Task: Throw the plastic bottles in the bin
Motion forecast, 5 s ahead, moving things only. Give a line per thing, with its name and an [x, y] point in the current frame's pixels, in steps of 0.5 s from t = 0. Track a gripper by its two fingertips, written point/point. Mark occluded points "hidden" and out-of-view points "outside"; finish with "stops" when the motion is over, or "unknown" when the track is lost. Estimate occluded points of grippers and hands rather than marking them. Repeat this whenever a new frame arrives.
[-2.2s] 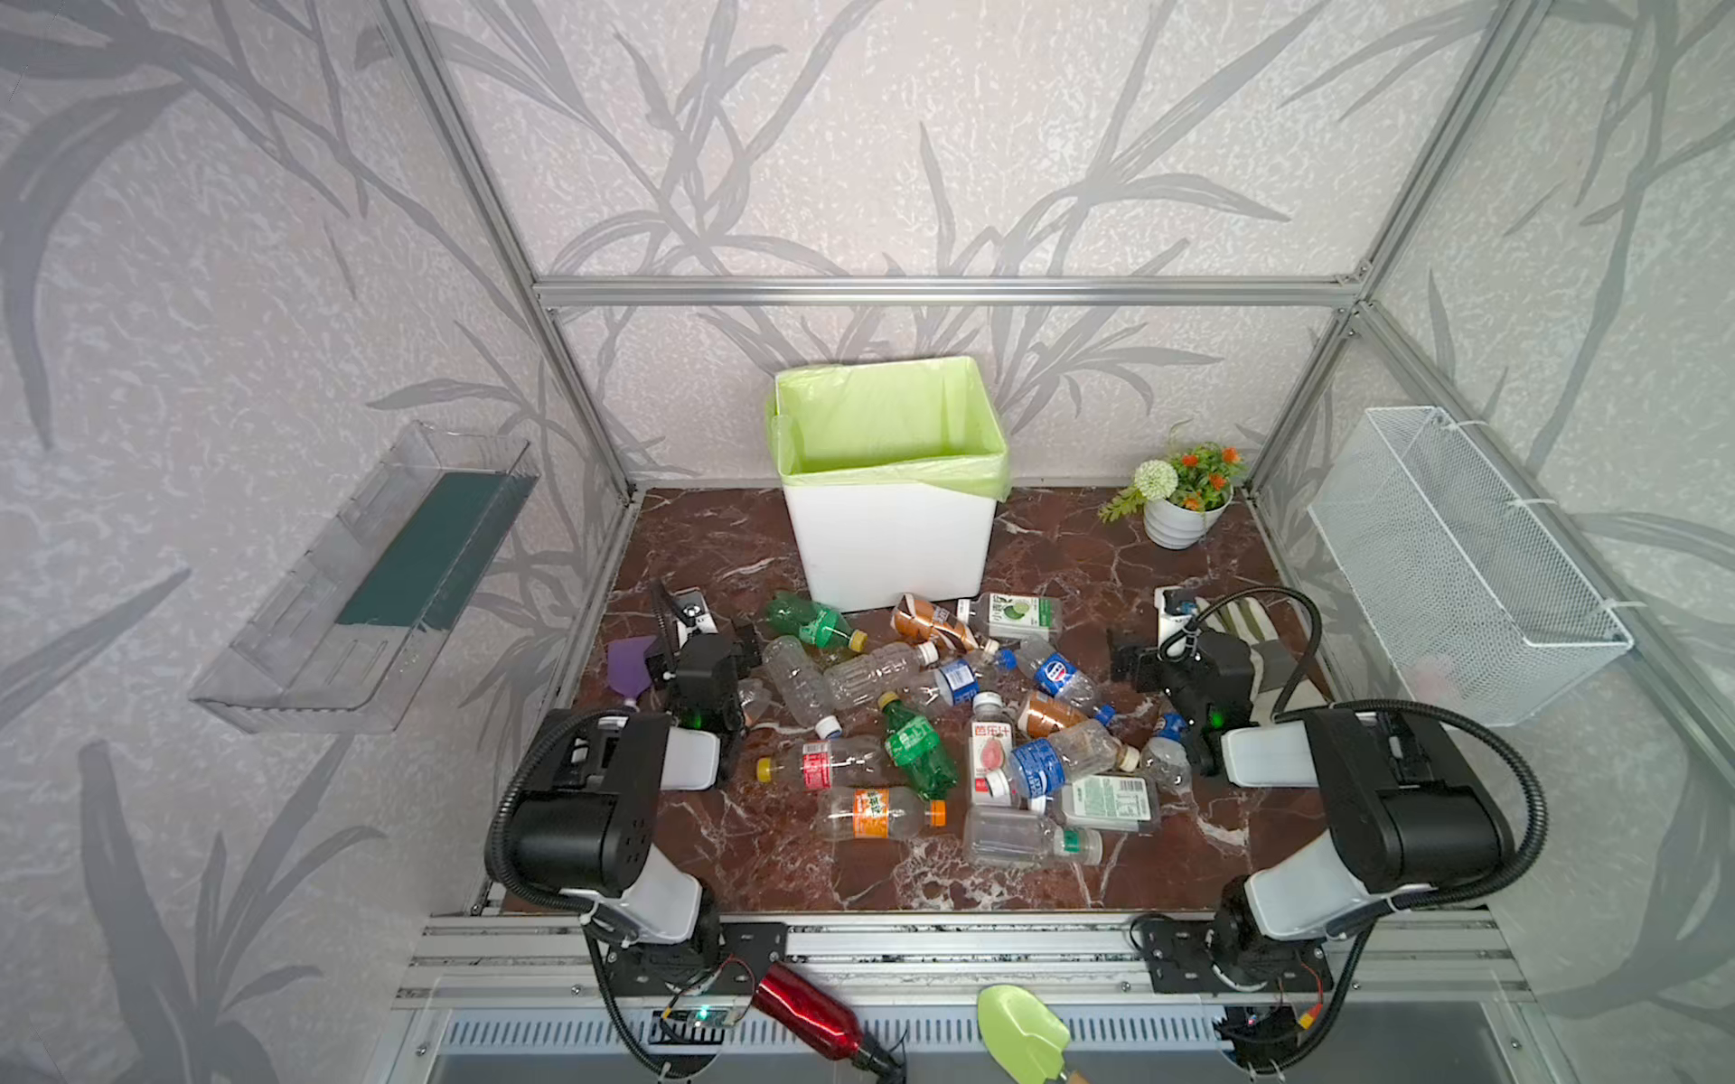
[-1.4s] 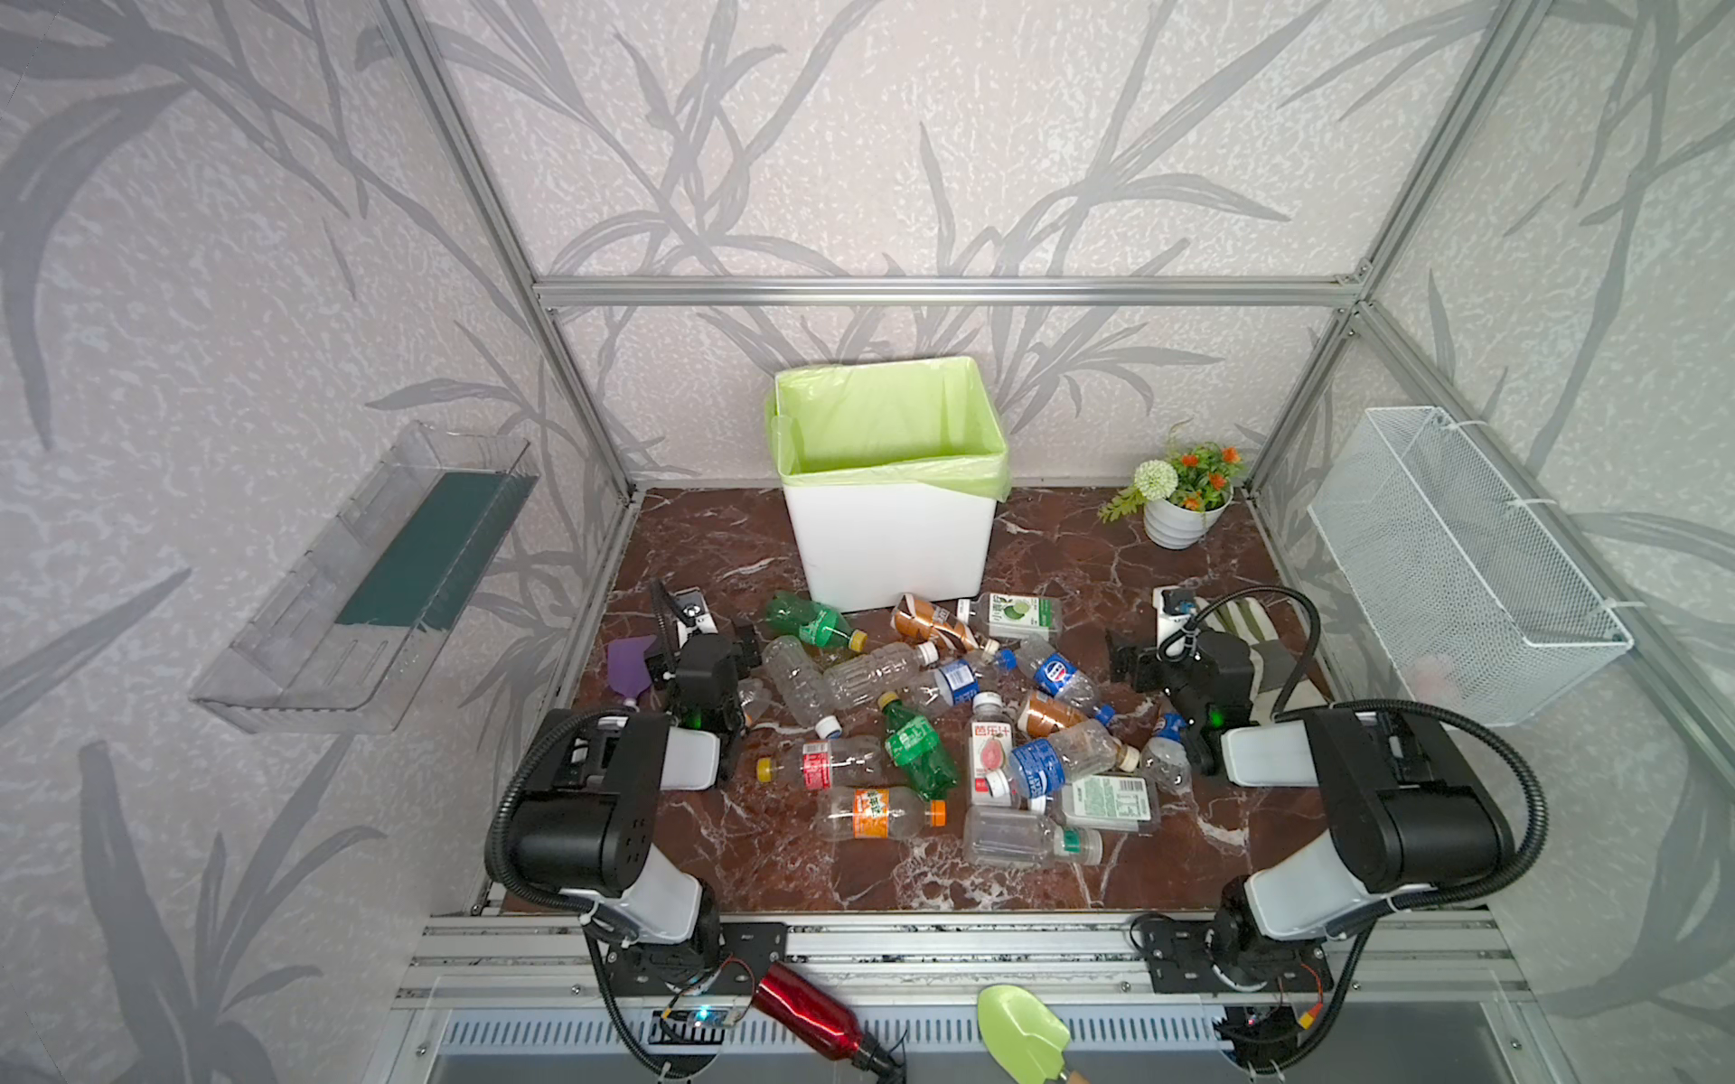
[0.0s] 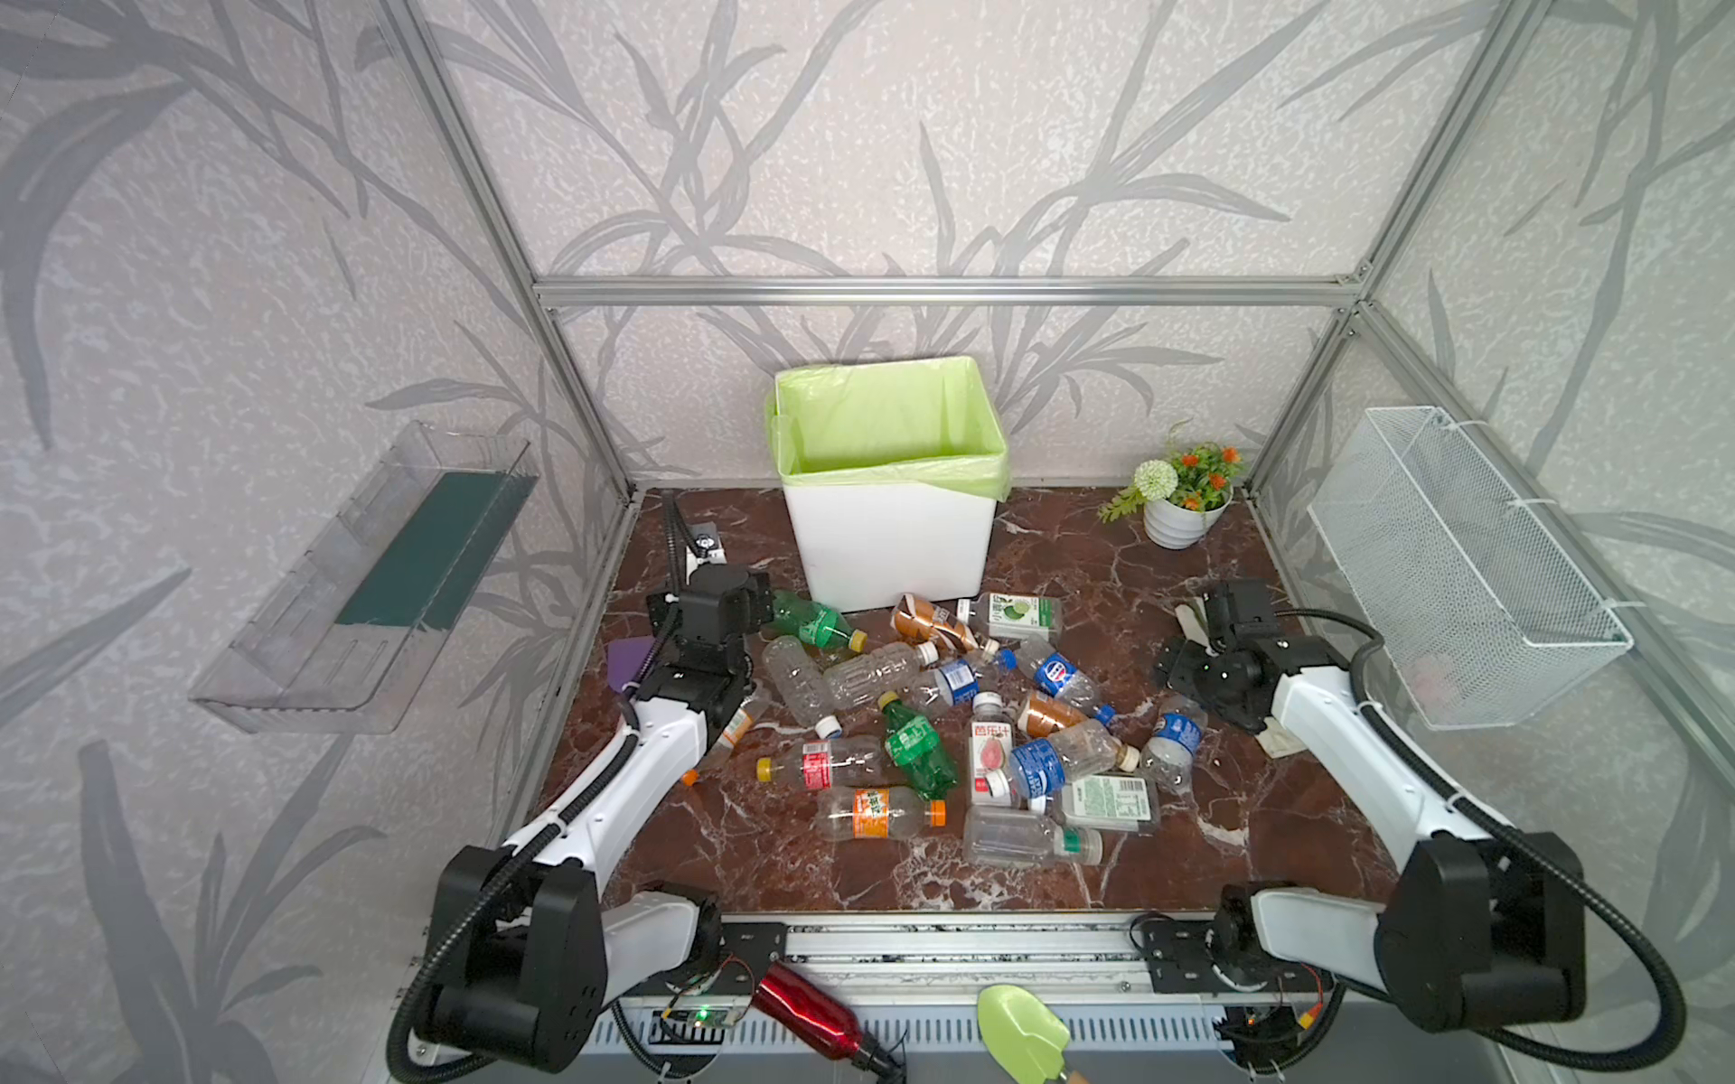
water bottle with blue cap: [1174, 743] [1174, 743] [1175, 711] [1199, 592] [1074, 406] [957, 312] hidden hidden hidden hidden hidden
clear bottle with orange cap and label: [721, 729] [721, 729] [721, 729] [721, 729] [721, 729] [721, 729] [721, 729] [721, 729] [726, 735] [731, 738] [710, 659]
robot's left gripper: [668, 582]/[742, 572] [665, 579]/[739, 569] [655, 581]/[731, 568] [643, 592]/[719, 576] [634, 618]/[709, 596] [625, 624]/[702, 603] [644, 633]/[719, 617] [710, 694]/[772, 691] [712, 708]/[771, 711] [716, 724]/[767, 729] [710, 677]/[747, 678]
robot's right gripper: [1160, 673]/[1226, 706] [1157, 708]/[1210, 733] [1150, 713]/[1183, 730] [1176, 583]/[1208, 596] [1207, 302]/[1244, 307] [876, 423]/[932, 407] [1033, 264]/[1114, 243] [1149, 447]/[1215, 462] [1201, 512]/[1259, 544] [1207, 510]/[1263, 545] [1196, 552]/[1251, 586]

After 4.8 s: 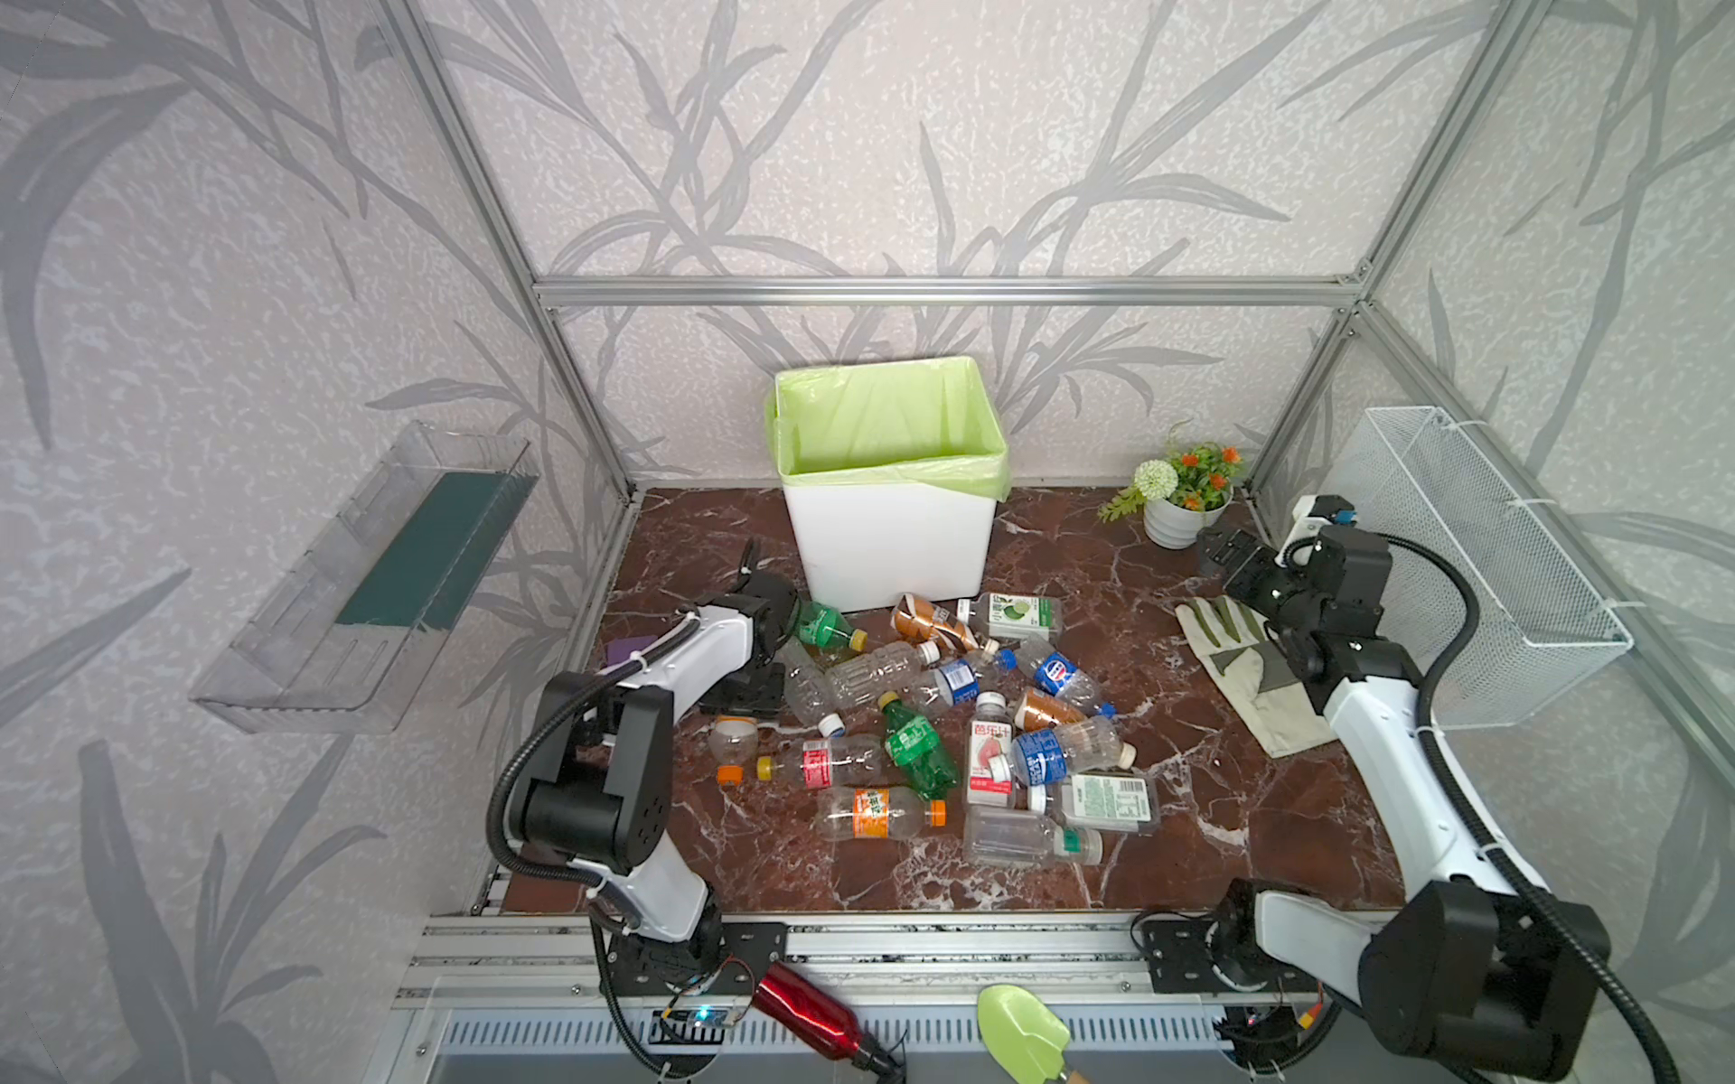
clear bottle with orange cap and label: [737, 726] [656, 526] [661, 274] hidden hidden hidden hidden hidden hidden hidden hidden
blue-label bottle with white cap: [1060, 753] [1060, 753] [1060, 753] [1060, 753] [1060, 753] [1060, 753] [1060, 753] [1060, 753] [1060, 762] [1060, 762] [1071, 703]
robot's left gripper: [719, 711]/[755, 714] [649, 510]/[696, 504] [752, 269]/[801, 268] [785, 334]/[872, 344] [765, 439]/[849, 453] [977, 567]/[1031, 630] [1057, 694]/[1080, 763] [1066, 727]/[1084, 788] [1072, 736]/[1088, 791] [1068, 740]/[1080, 781] [1077, 687]/[1092, 727]
robot's right gripper: [1202, 532]/[1258, 567] [1191, 554]/[1245, 589] [1194, 558]/[1247, 594] [1206, 554]/[1260, 591] [1194, 593]/[1239, 641] [1217, 609]/[1263, 662] [1226, 619]/[1272, 673] stops

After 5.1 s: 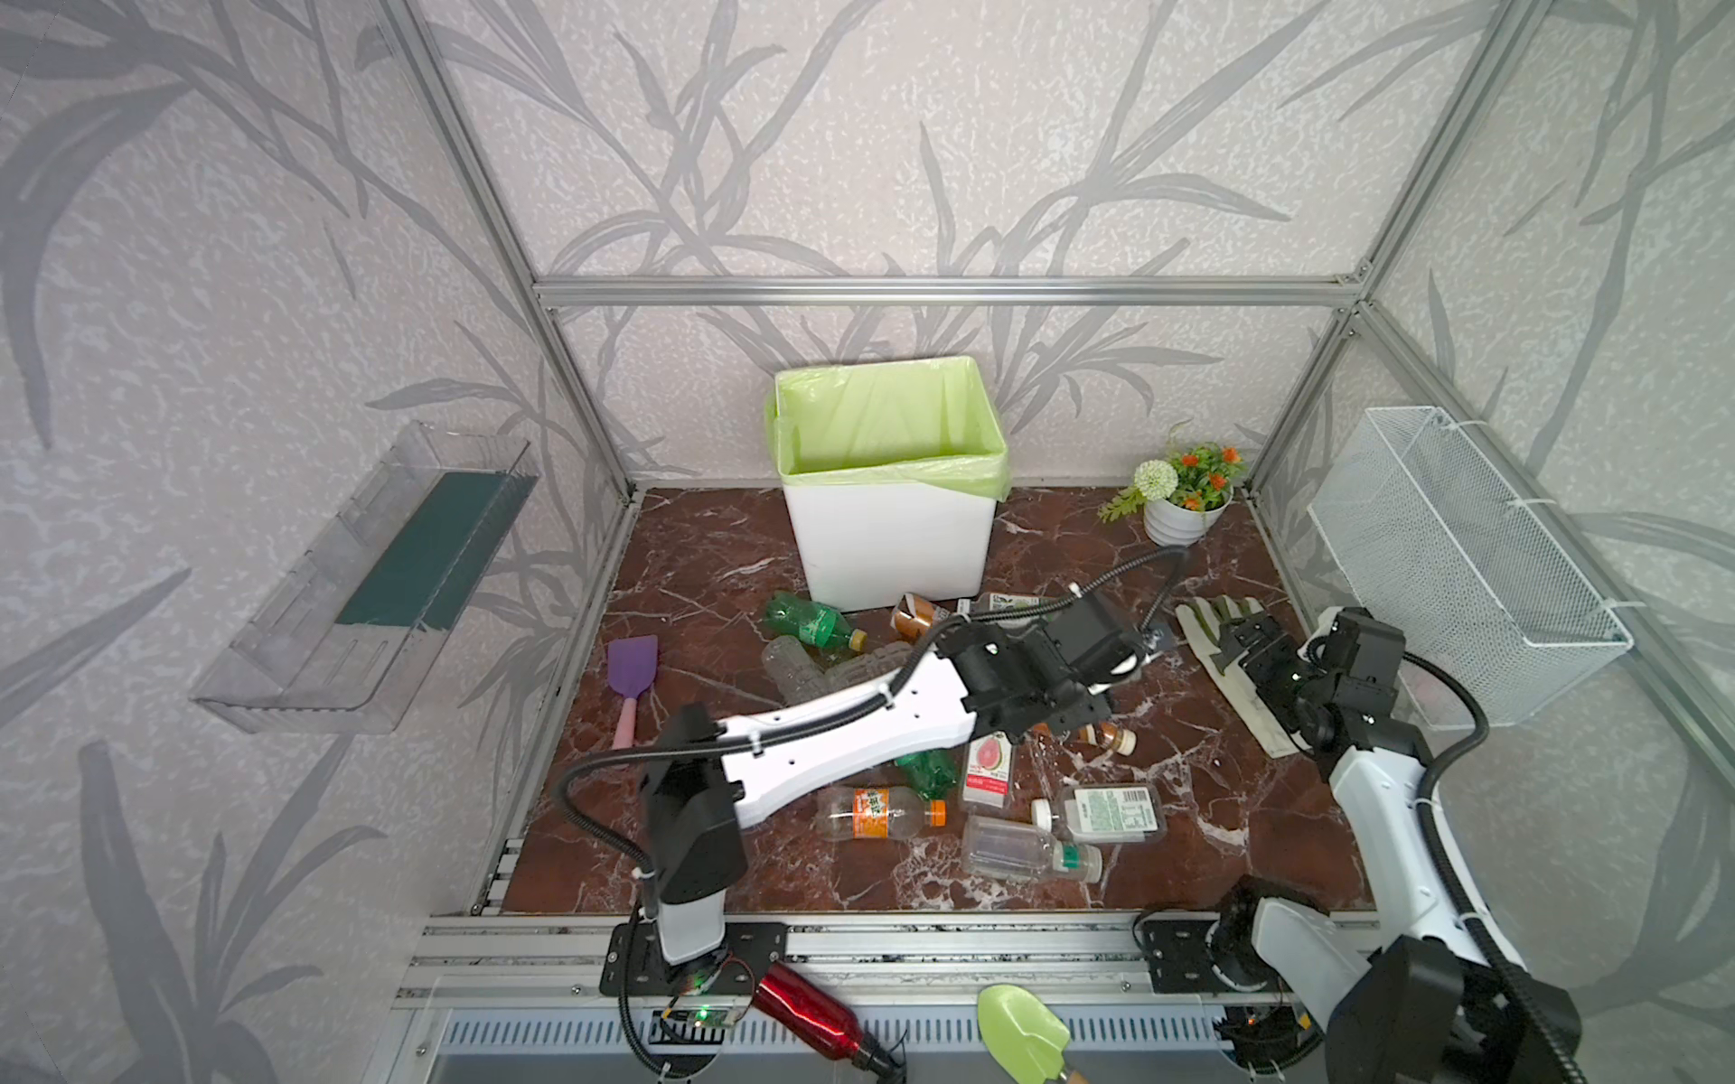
blue-label bottle with white cap: [1074, 688] [919, 355] [892, 401] hidden hidden hidden hidden hidden hidden hidden hidden
clear bottle with green neck label: [1027, 851] [1027, 851] [1027, 851] [1027, 851] [1027, 851] [1027, 851] [1027, 851] [1027, 851] [1027, 851] [1021, 837] [1032, 733]
robot's left gripper: [1075, 649]/[1093, 688] [889, 333]/[945, 365] [873, 338]/[929, 351] [778, 263]/[874, 284] [755, 483]/[836, 494] [703, 553]/[784, 548] [644, 569]/[723, 547] stops
robot's right gripper: [1225, 625]/[1267, 678] [1220, 604]/[1259, 654] [1220, 597]/[1259, 645] [1221, 595]/[1261, 643] [1154, 611]/[1200, 647] [1104, 665]/[1161, 663] [1027, 794]/[1055, 735] [1004, 871]/[1013, 802] [999, 886]/[1004, 817] [998, 881]/[999, 835] [966, 761]/[974, 713]

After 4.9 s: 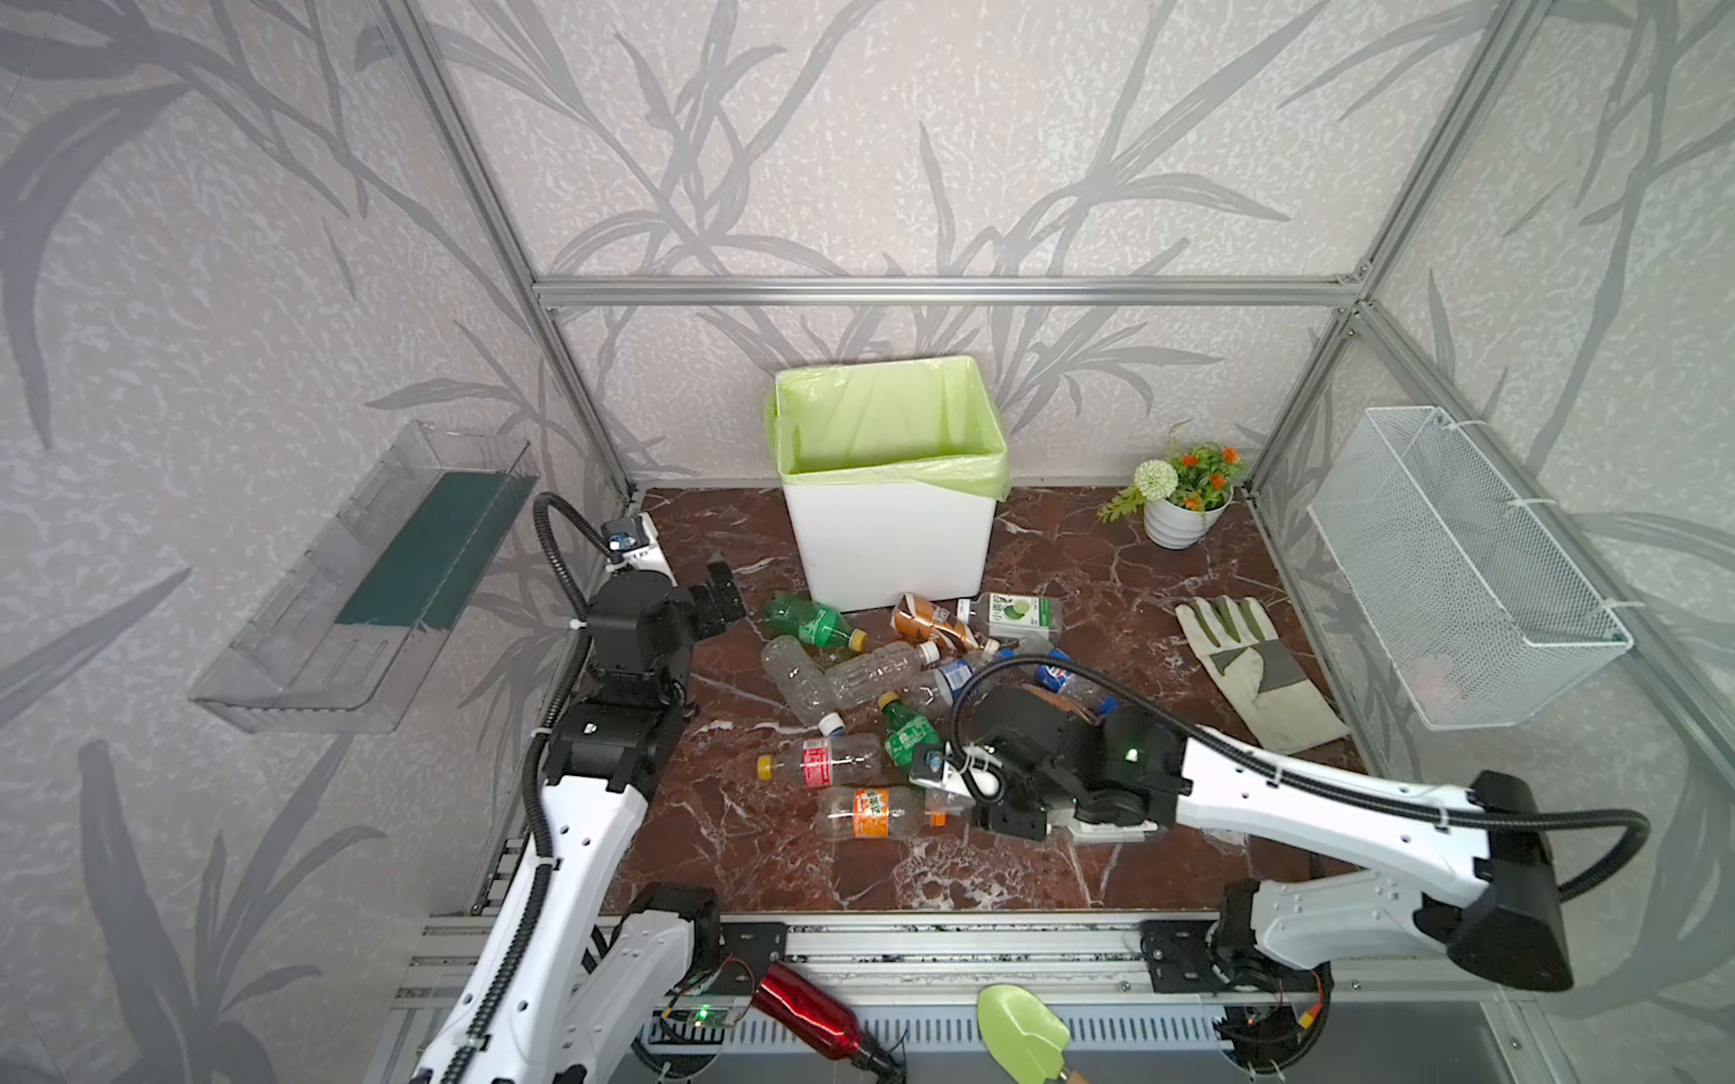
clear bottle with green neck label: [1011, 805] [1075, 473] [995, 295] hidden hidden hidden hidden hidden hidden hidden hidden
unlabelled clear bottle with white cap: [800, 686] [800, 686] [800, 686] [800, 686] [800, 686] [799, 686] [793, 687] [776, 670] [643, 450] [683, 266] hidden
robot's left gripper: [638, 577]/[718, 555] [645, 590]/[724, 569] [655, 591]/[731, 570] [665, 609]/[737, 586] [740, 654]/[794, 628] [770, 679]/[813, 650] [778, 691]/[811, 666] [764, 677]/[791, 654] [632, 446]/[678, 425] [789, 274]/[851, 265] [789, 349]/[874, 348]
robot's right gripper: [970, 812]/[973, 764] [1087, 461]/[1136, 422] [893, 335]/[939, 302] [977, 286]/[1055, 242] [1109, 512]/[1180, 510] [1151, 567]/[1216, 584] [1156, 565]/[1221, 585] [1154, 567]/[1217, 588] [1170, 583]/[1233, 607] [1181, 584]/[1243, 609] [1189, 590]/[1249, 618]

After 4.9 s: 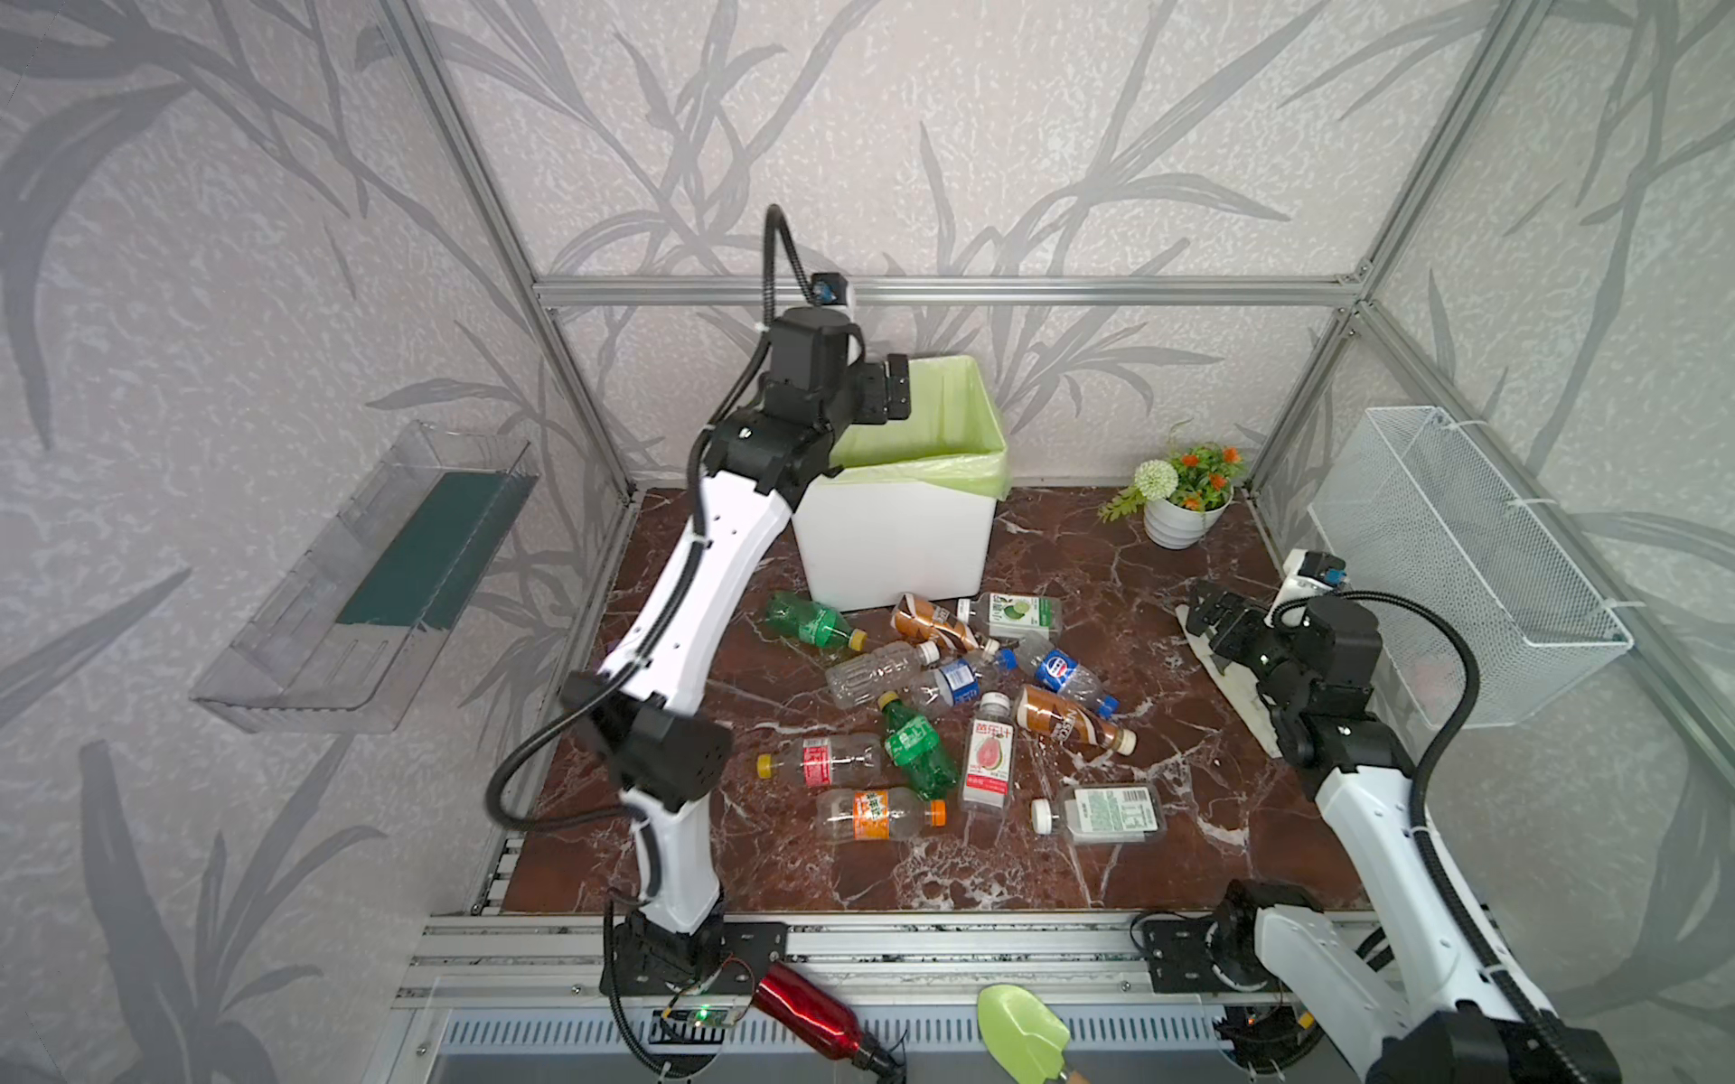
square bottle with pale green label: [1106, 813] [1106, 813] [1106, 813] [1106, 813] [1106, 813] [1106, 813] [1106, 813] [1104, 809] [1101, 802] [1085, 777] [1023, 530]
robot's left gripper: [829, 362]/[906, 364] [719, 464]/[805, 458] [656, 577]/[733, 550] [868, 587]/[938, 613] [1092, 695]/[1125, 761] [1123, 791]/[1138, 857] [1110, 779]/[1123, 841] [1111, 781]/[1121, 832] [1110, 783]/[1121, 836] [1097, 779]/[1107, 813] [1043, 507]/[1075, 542]
robot's right gripper: [1194, 584]/[1256, 611] [1172, 593]/[1223, 625] [1132, 616]/[1186, 633] [1180, 635]/[1245, 661] [1237, 640]/[1293, 684] [1238, 631]/[1290, 676] [1238, 632]/[1290, 676] [1235, 636]/[1287, 680] [1236, 638]/[1288, 682] [1237, 635]/[1288, 679] [1229, 620]/[1277, 661]

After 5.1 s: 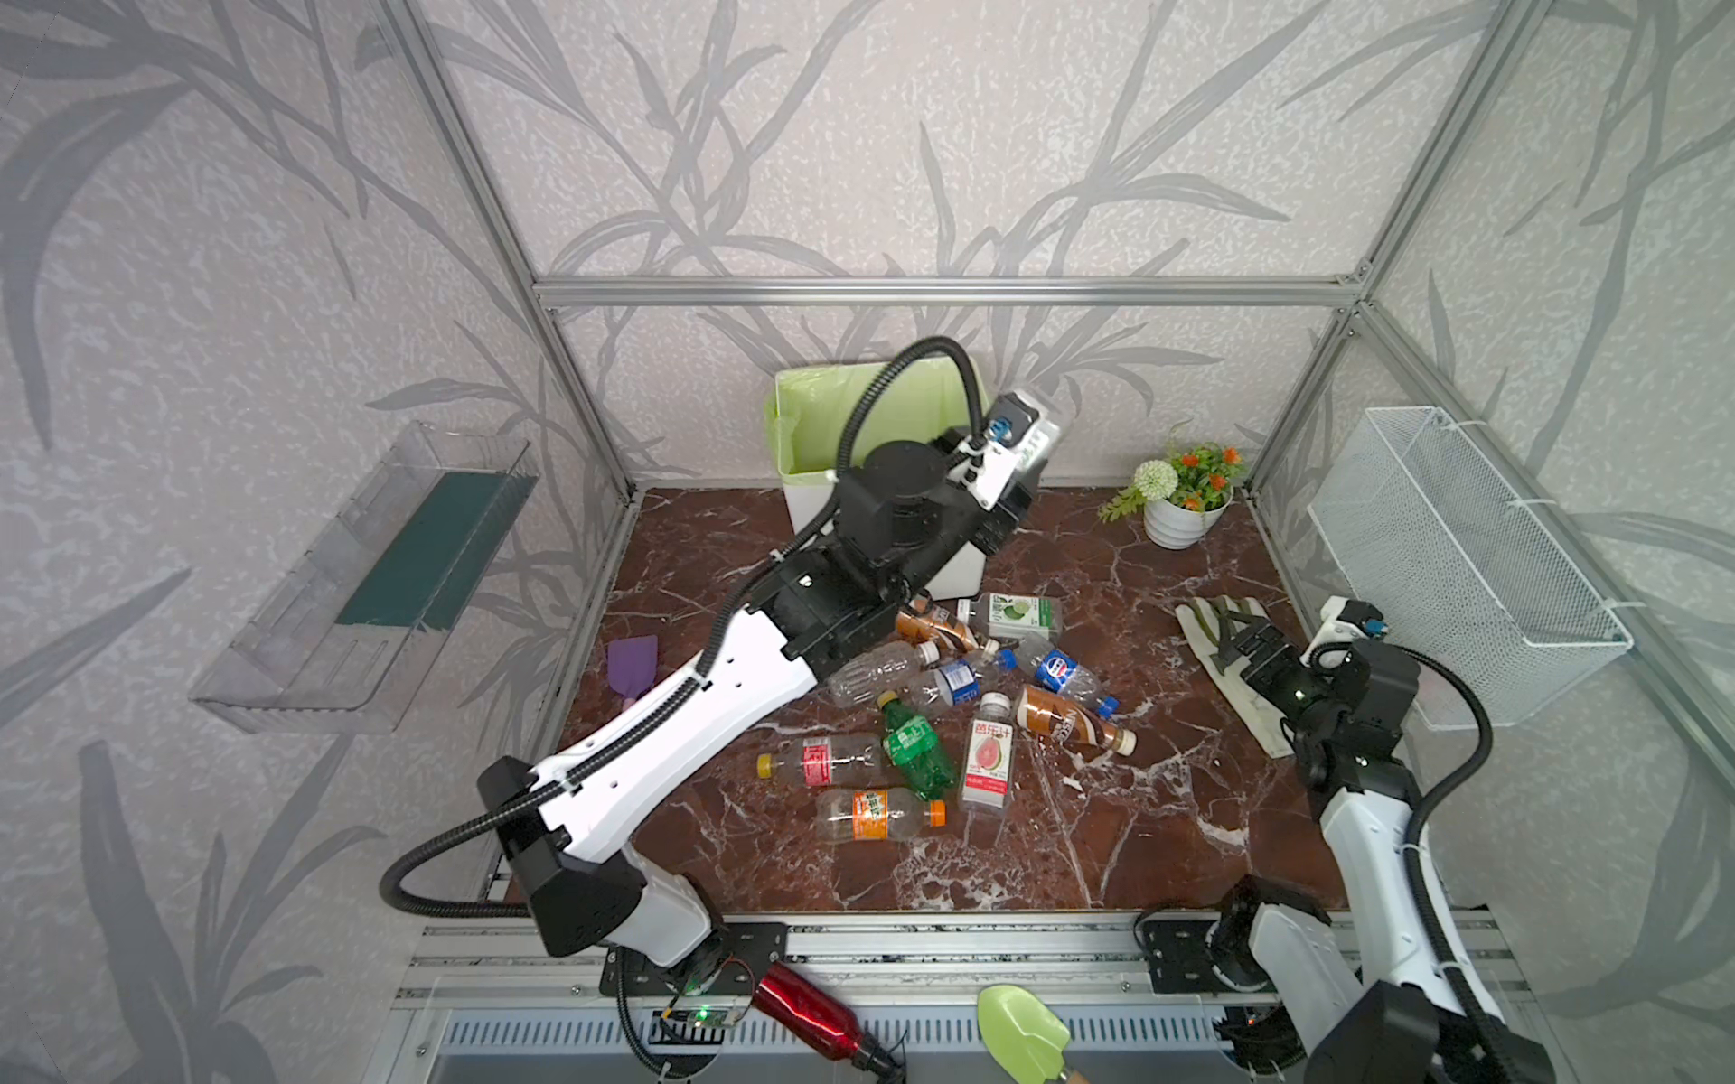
square bottle with pale green label: [1009, 469] [895, 236] hidden hidden hidden hidden hidden hidden hidden hidden hidden
brown coffee bottle: [1071, 721] [1071, 721] [1071, 721] [1071, 721] [1071, 721] [1071, 721] [1071, 721] [1071, 721] [1065, 732] [1065, 732] [1090, 539]
robot's left gripper: [1005, 430]/[1045, 464] [879, 211]/[940, 235] [877, 313]/[954, 335] [778, 330]/[873, 348] [732, 502]/[818, 506] [735, 553]/[816, 557] [721, 557]/[804, 558] [717, 560]/[800, 562] [702, 560]/[787, 559] [695, 564]/[781, 562] [686, 591]/[769, 582]
robot's right gripper: [1225, 615]/[1271, 654] [1205, 603]/[1252, 635] [1211, 597]/[1260, 629] [1131, 632]/[1184, 661] [1096, 678]/[1160, 704] [1058, 686]/[1116, 663] [1032, 721]/[1059, 682] [1032, 734]/[1056, 692] [1032, 745]/[1052, 704] [1035, 747]/[1052, 713] [1060, 542]/[1098, 512]

